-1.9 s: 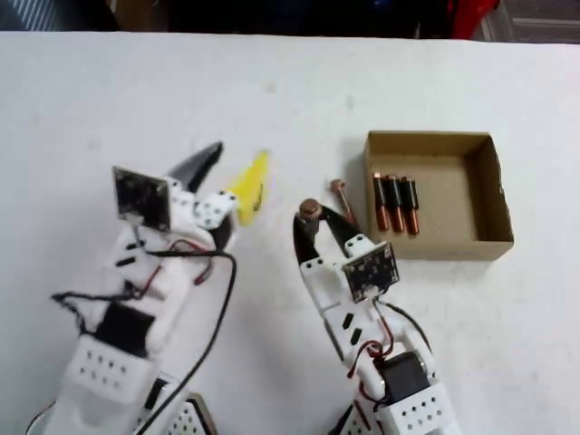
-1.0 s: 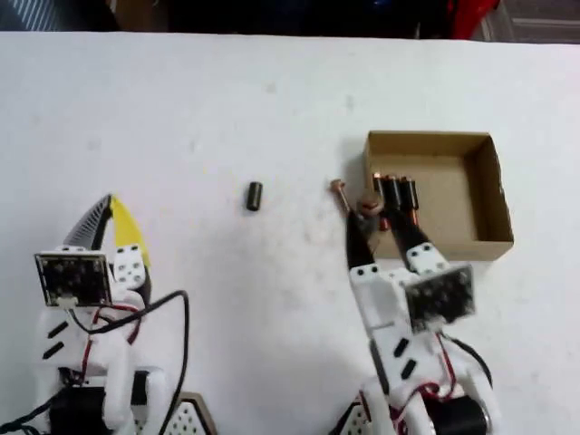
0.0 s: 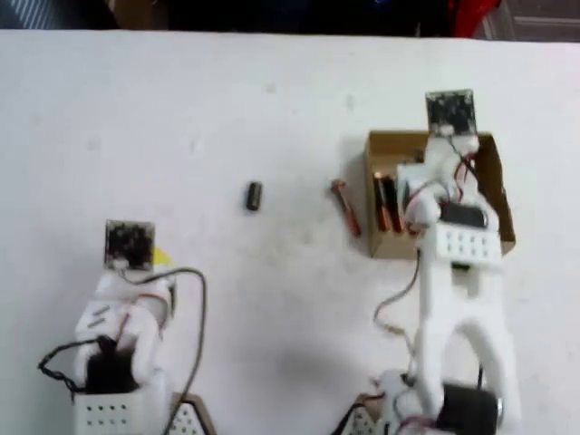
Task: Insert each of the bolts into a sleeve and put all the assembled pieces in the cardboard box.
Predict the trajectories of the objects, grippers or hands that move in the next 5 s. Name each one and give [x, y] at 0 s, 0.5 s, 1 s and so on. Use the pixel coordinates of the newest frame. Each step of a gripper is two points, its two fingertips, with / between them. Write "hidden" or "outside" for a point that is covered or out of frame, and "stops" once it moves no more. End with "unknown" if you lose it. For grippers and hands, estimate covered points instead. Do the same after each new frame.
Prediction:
copper bolt: [421, 177] [428, 193] hidden hidden [423, 196] stops
right gripper: [413, 180]/[430, 177] [420, 189]/[437, 189] [414, 190]/[436, 189] [367, 183]/[389, 179] [285, 186]/[305, 178] [245, 190]/[266, 181] [245, 198]/[266, 189] [245, 200]/[266, 191] stops

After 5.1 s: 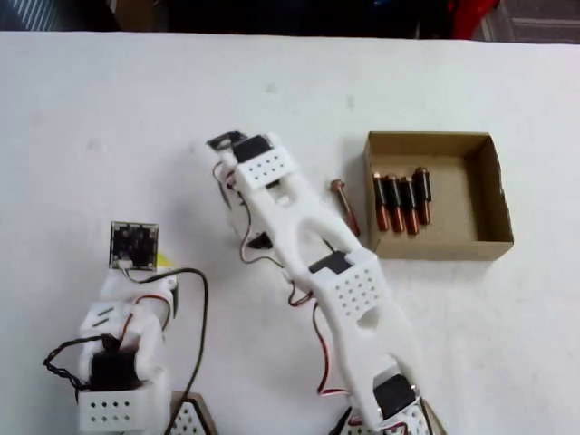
black sleeve: hidden hidden hidden hidden hidden [352, 193] [348, 197] [340, 200] [339, 208] [345, 204] [375, 195]
left gripper: [149, 247]/[154, 248] [149, 247]/[154, 248] [149, 247]/[154, 248] [149, 247]/[154, 248] [149, 247]/[154, 248] [149, 248]/[154, 249] [149, 249]/[154, 250] [149, 250]/[154, 251] [149, 250]/[154, 251] [154, 246]/[159, 247] [168, 236]/[174, 237]
right gripper: [246, 202]/[266, 195] [248, 200]/[264, 194] [256, 194]/[271, 187] [269, 185]/[285, 178] [282, 176]/[298, 169] [321, 194]/[343, 185] [334, 203]/[357, 194] [326, 201]/[348, 193] [325, 206]/[348, 198] [332, 201]/[355, 193] [361, 191]/[386, 186]

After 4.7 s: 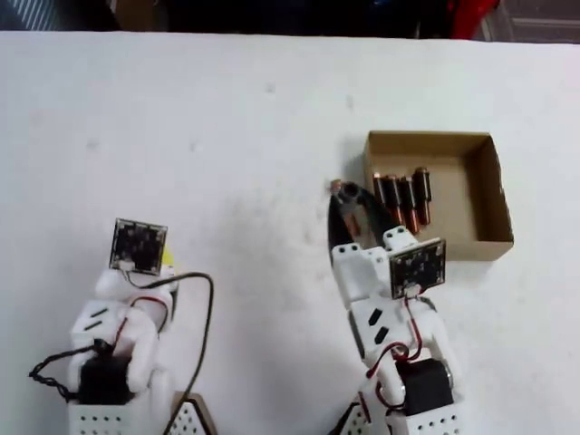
black sleeve: [348, 198] [393, 194] [436, 194] [470, 201] [469, 202] [467, 201] [466, 202] [465, 202] [465, 202] [456, 202] [412, 205]
copper bolt: [346, 207] [346, 207] [346, 207] [346, 207] [346, 207] [346, 207] [346, 207] [346, 207] [344, 208] [319, 216] [271, 220]
left gripper: [158, 243]/[163, 244] [175, 231]/[181, 232] [214, 214]/[220, 216] [278, 193]/[286, 196] [317, 187]/[330, 187] [326, 195]/[347, 190] [331, 201]/[354, 192] [333, 205]/[354, 194] [335, 206]/[349, 200] [312, 209]/[324, 206] [266, 209]/[277, 209]
right gripper: [334, 195]/[358, 187] [379, 189]/[404, 186] [423, 187]/[449, 188] [457, 192]/[483, 196] [456, 193]/[481, 198] [455, 192]/[480, 197] [453, 192]/[479, 197] [452, 194]/[478, 198] [452, 194]/[478, 198] [444, 193]/[469, 197] [400, 197]/[425, 198]

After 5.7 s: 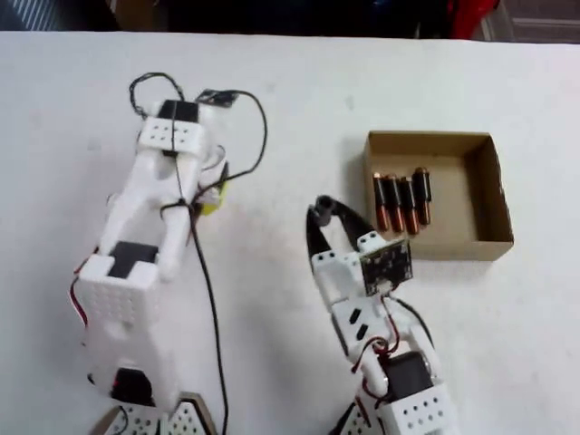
black sleeve: [324, 210] [322, 210] [322, 210] [322, 210] [321, 212] [306, 220] [295, 224] stops
copper bolt: [196, 217] hidden hidden hidden hidden hidden [216, 181] [231, 172] [257, 156] [275, 153] [279, 167]
left gripper: [194, 203]/[205, 208] [187, 204]/[197, 209] [183, 203]/[193, 209] [184, 201]/[194, 208] [186, 207]/[196, 213] [190, 202]/[200, 207] [207, 177]/[217, 182] [231, 158]/[244, 163] [254, 146]/[270, 152] [270, 145]/[287, 150] [274, 158]/[292, 163]
right gripper: [311, 208]/[333, 200] [309, 208]/[331, 200] [308, 208]/[331, 200] [308, 208]/[331, 200] [308, 209]/[330, 201] [293, 217]/[313, 208] [283, 223]/[302, 212] stops

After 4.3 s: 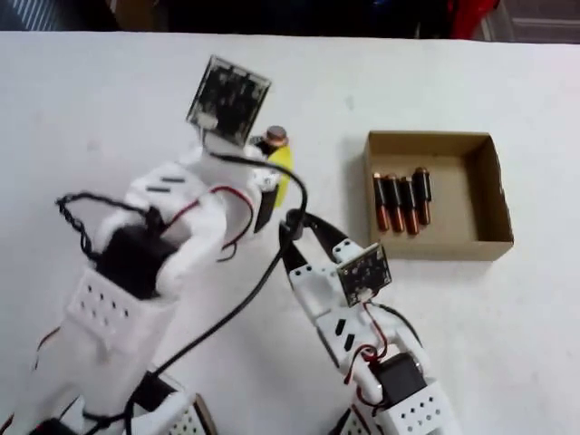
copper bolt: [273, 147] [278, 161] [282, 176] [286, 188] [286, 185] [286, 181] [286, 184] [286, 186] [288, 197] [291, 209] [293, 213]
left gripper: [268, 140]/[285, 145] [272, 153]/[290, 158] [276, 166]/[294, 170] [280, 178]/[298, 181] [280, 173]/[298, 178] [280, 169]/[298, 174] [280, 172]/[299, 177] [280, 174]/[299, 179] [281, 186]/[299, 190] [285, 199]/[302, 205] [271, 196]/[294, 201]

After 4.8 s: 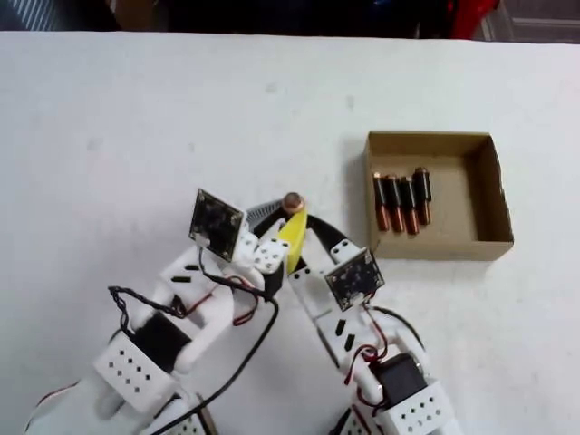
black sleeve: [295, 227] [296, 227] [297, 227] [297, 227] [307, 223] [314, 224] [338, 232] [367, 229] [386, 226] hidden hidden
copper bolt: [293, 211] [295, 216] [296, 221] [298, 226] [308, 222] [315, 222] [338, 229] [368, 227] [387, 223] [411, 197] [430, 187]
left gripper: [286, 202]/[304, 208] [249, 186]/[278, 191] [211, 171]/[253, 175] [173, 155]/[228, 159] [130, 186]/[179, 185] [126, 215]/[130, 217] [139, 237]/[144, 239] [156, 257]/[162, 259] [164, 277]/[169, 279] [166, 288]/[171, 290] [166, 291]/[171, 293]
right gripper: [283, 226]/[304, 215] [283, 225]/[304, 214] [283, 225]/[305, 214] [284, 225]/[306, 213] [294, 220]/[317, 209] [302, 220]/[324, 210] [325, 227]/[349, 218] [353, 223]/[379, 217] [369, 219]/[399, 214] [398, 199]/[422, 195] [422, 188]/[440, 186]

